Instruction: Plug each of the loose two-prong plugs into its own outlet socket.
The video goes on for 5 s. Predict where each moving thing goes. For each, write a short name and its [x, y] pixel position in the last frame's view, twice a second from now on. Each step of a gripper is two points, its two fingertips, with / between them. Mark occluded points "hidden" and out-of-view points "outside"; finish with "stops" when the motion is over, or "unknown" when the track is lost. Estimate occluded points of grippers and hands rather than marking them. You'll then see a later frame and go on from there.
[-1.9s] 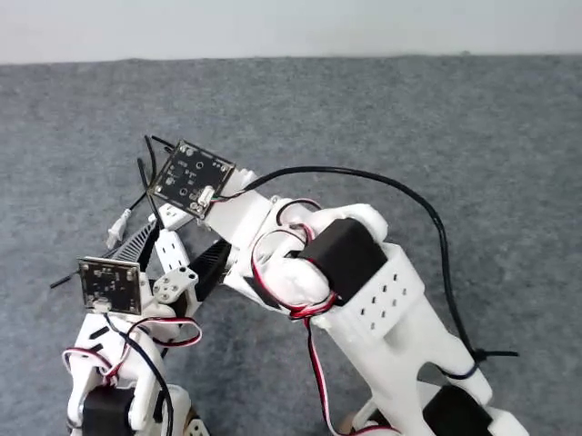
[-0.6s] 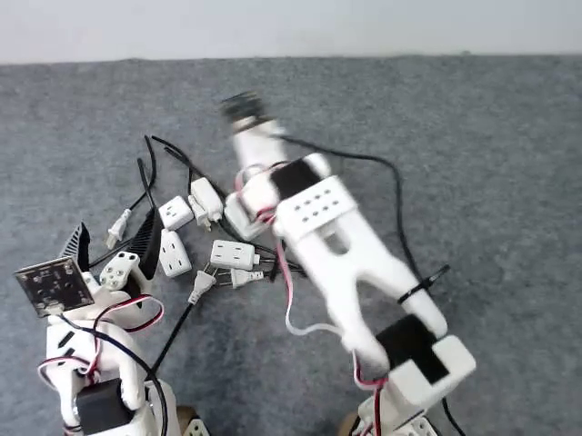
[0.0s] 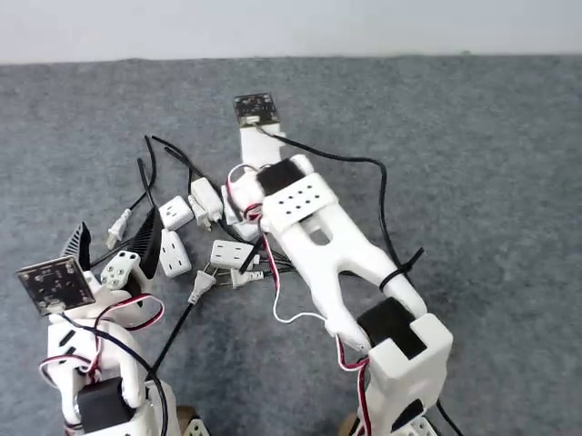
right gripper: [247, 211]/[285, 203] [249, 211]/[286, 209] [245, 210]/[282, 218] [236, 210]/[275, 219] [237, 211]/[275, 221] [238, 215]/[274, 223] [233, 225]/[268, 229] [226, 236]/[260, 236] [226, 239]/[260, 239] stops

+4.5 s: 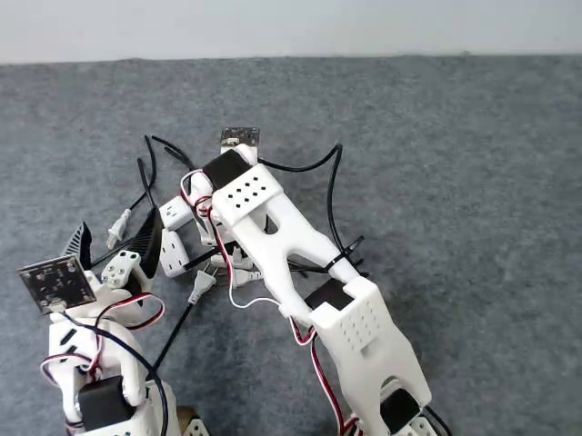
white outlet socket with black cord: [234, 255] [234, 255] [234, 255] [235, 256] [236, 258] [240, 257] [256, 250] [268, 245] [271, 245] [285, 245] [325, 240]
right gripper: [226, 242]/[260, 242] [226, 242]/[260, 242] [227, 243]/[260, 243] [230, 245]/[260, 245] [235, 248]/[260, 248] [242, 249]/[263, 250] [261, 243]/[280, 245] [271, 240]/[290, 238] [274, 240]/[291, 236] [287, 240]/[303, 236] [326, 235]/[342, 233]

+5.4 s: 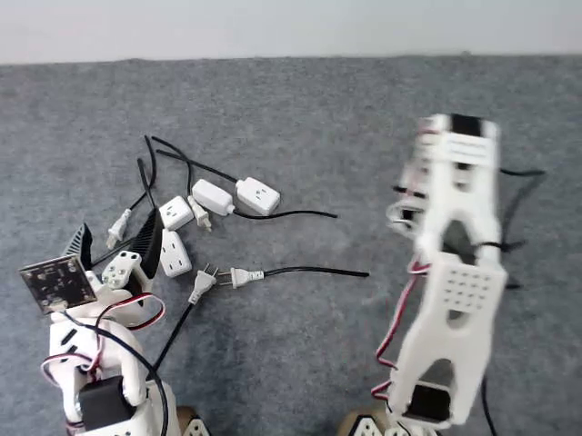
white outlet socket with black cord: [412, 222] [537, 277] hidden [580, 324] stops
white outlet socket with black cord: [212, 197] [212, 197] [212, 197] [212, 197] [212, 197] [212, 197] hidden hidden [212, 197] [216, 188] [218, 184]
left gripper: [85, 223]/[156, 208] [85, 223]/[156, 208] [85, 223]/[156, 208] [95, 221]/[166, 210] [96, 221]/[168, 210] [96, 221]/[168, 210] [91, 224]/[162, 211] [78, 225]/[150, 209] [78, 224]/[151, 208] [79, 223]/[152, 208] [83, 222]/[156, 209]
right gripper: [414, 218]/[430, 223] [541, 275]/[552, 289] outside [475, 200]/[502, 211] [331, 211]/[359, 202] [250, 240]/[273, 222] [217, 254]/[234, 230] [210, 237]/[230, 210] [228, 212]/[252, 189] [239, 198]/[263, 177] [242, 189]/[265, 171]

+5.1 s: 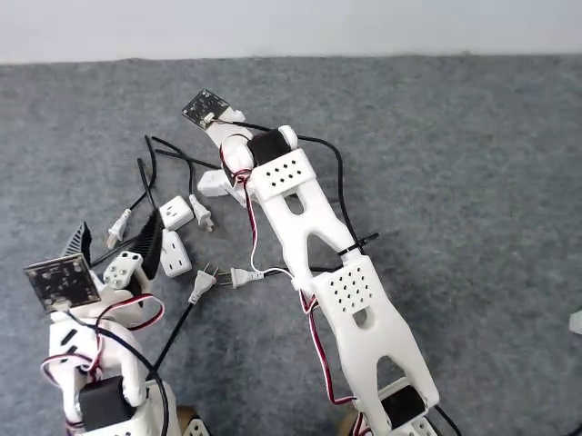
white outlet socket with black cord: [218, 183] [219, 184] [219, 186] [215, 188] [199, 192] [204, 195] [236, 245] [269, 290] [292, 306] [303, 309] [303, 309]
white two-prong plug with black cord: [244, 277] [244, 277] [244, 277] [244, 277] [244, 277] [244, 277] [244, 277] [244, 277] [240, 270] [237, 266] hidden
right gripper: [243, 188]/[265, 170] [247, 189]/[266, 173] [246, 193]/[261, 180] [245, 195]/[258, 183] [221, 189]/[233, 178] [218, 179]/[230, 168] [247, 222]/[258, 210] [270, 261]/[281, 248] [268, 271]/[283, 251] [258, 274]/[274, 248] [250, 278]/[262, 255]

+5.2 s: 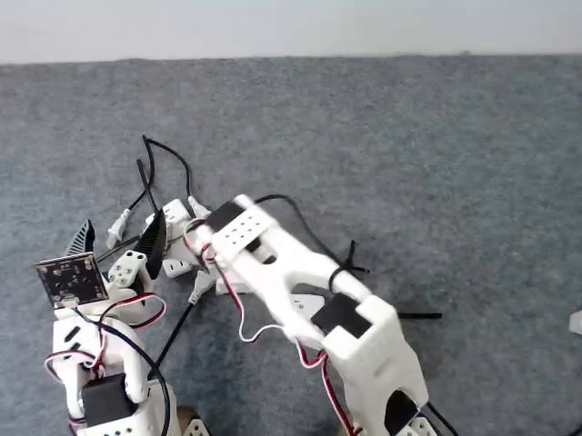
white outlet socket with black cord: hidden hidden [318, 285] [298, 258] [265, 213] [248, 199] [255, 233] [262, 267] [264, 274] stops
left gripper: [89, 219]/[162, 209] [72, 220]/[145, 204] [71, 215]/[145, 201] [72, 214]/[147, 200] [76, 215]/[151, 200] [80, 216]/[155, 202] [85, 216]/[159, 204] [89, 216]/[162, 207] stops
right gripper: [247, 280]/[256, 259] [248, 278]/[254, 265] [246, 268]/[252, 256] [254, 244]/[261, 233] [269, 212]/[276, 201] [277, 193]/[286, 182] [277, 193]/[286, 182] [277, 193]/[286, 182] [280, 186]/[290, 174] [280, 181]/[301, 159] [296, 173]/[326, 144]

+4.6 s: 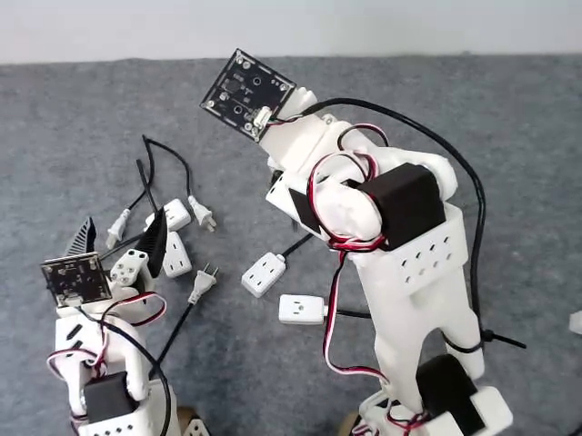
left gripper: [90, 216]/[163, 207] [90, 216]/[163, 207] [90, 219]/[163, 210] [97, 219]/[171, 213] [105, 218]/[180, 215] [105, 219]/[180, 215] [107, 219]/[145, 217] [95, 213]/[138, 211] [75, 203]/[166, 200] [47, 216]/[128, 211] [90, 210]/[96, 210]
right gripper: [279, 181]/[303, 155] [300, 172]/[332, 141] [351, 224]/[393, 190] [375, 287]/[422, 247] [376, 315]/[417, 278] [376, 308]/[411, 280] stops

